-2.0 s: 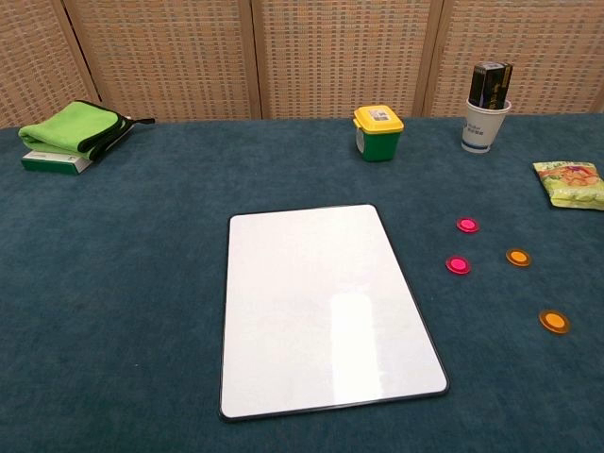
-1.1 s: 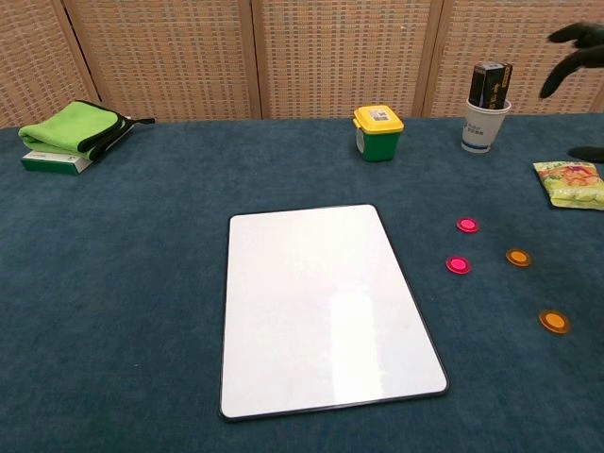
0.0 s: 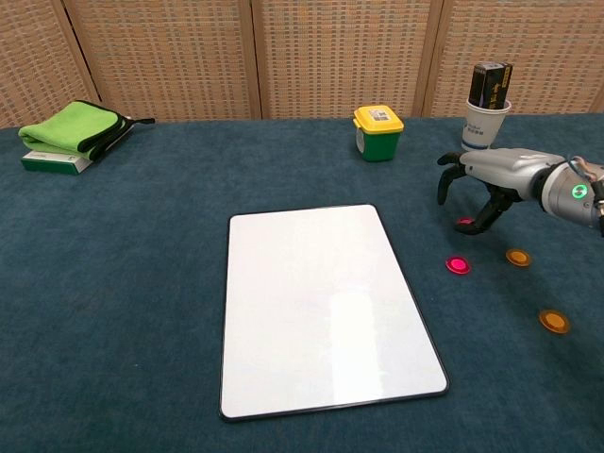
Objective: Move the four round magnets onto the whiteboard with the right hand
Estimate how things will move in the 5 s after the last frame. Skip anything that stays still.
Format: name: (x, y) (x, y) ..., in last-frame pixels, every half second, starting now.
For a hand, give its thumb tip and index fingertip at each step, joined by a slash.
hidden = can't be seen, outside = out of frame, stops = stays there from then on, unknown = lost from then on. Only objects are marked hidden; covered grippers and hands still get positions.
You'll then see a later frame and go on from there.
pink round magnet: (467, 225) (467, 225) (467, 225) (441, 217) (392, 213) (364, 231) (353, 238) stops
right robot hand: (457, 227)/(441, 202) (463, 234)/(451, 211) (463, 237)/(454, 217) (437, 227)/(433, 212) (390, 223)/(380, 200) (365, 241)/(346, 203) (376, 235)/(359, 202) (453, 252)/(440, 228) (465, 271)/(454, 249) (462, 278)/(454, 258) (450, 276)/(444, 257)

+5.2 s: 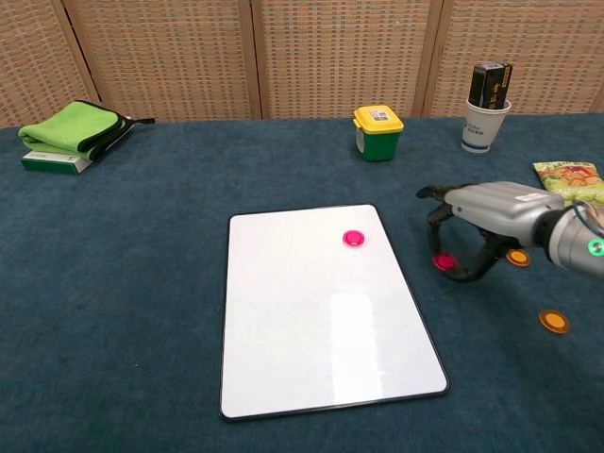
pink round magnet: (444, 261) (375, 244) (367, 254) (370, 258) (369, 263) stops
orange round magnet: (518, 257) (518, 257) hidden hidden hidden hidden (518, 257) (518, 257) (494, 256) (433, 264) (394, 283)
right robot hand: (443, 273)/(437, 254) (374, 257)/(366, 236) (366, 267)/(359, 246) (370, 269)/(361, 246) (371, 269)/(358, 242) (436, 265)/(423, 239) (513, 264)/(499, 238) (518, 270)/(508, 247) (495, 268)/(489, 247) (435, 277)/(427, 255) (396, 297)/(388, 273)

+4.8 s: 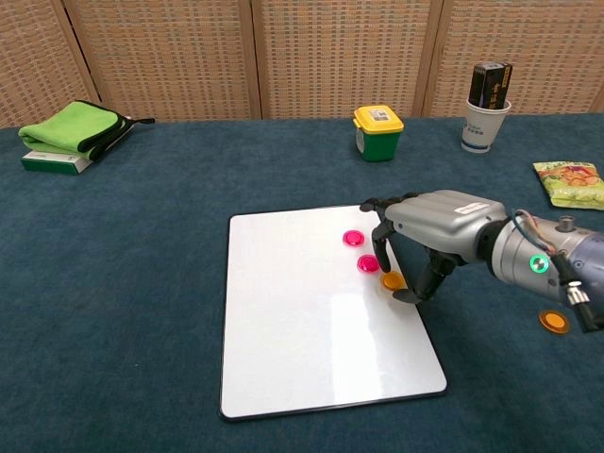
orange round magnet: (393, 280) (394, 286) (389, 290) (384, 292) stops
orange round magnet: (554, 321) (554, 321) (554, 321) (554, 321) (554, 321) (554, 321) (554, 321) (552, 321) (528, 307) (448, 306) (405, 321)
right robot hand: (394, 294)/(387, 271) (396, 300)/(387, 276) (392, 302)/(381, 277) (410, 290)/(394, 263) (469, 286)/(449, 257) (542, 320)/(520, 289) (555, 332)/(533, 301) (554, 334)/(537, 307) (530, 321)/(517, 296) (451, 321)/(437, 297) (406, 337)/(394, 311)

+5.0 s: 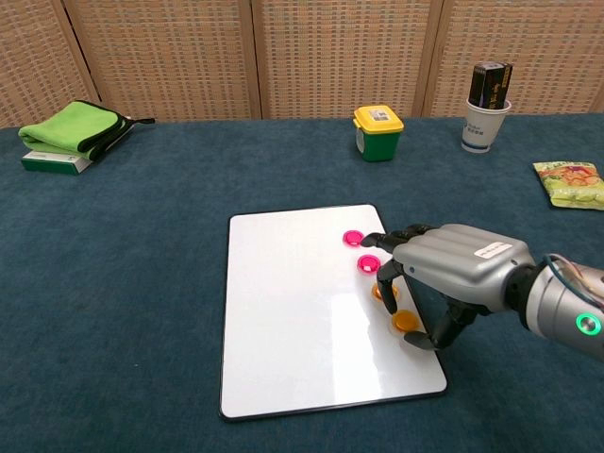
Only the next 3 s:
right robot hand: (406, 337)/(394, 311) (404, 338)/(392, 313) (401, 339)/(389, 314) (401, 334)/(385, 309) (405, 315)/(379, 279) (425, 262)/(388, 209) outside

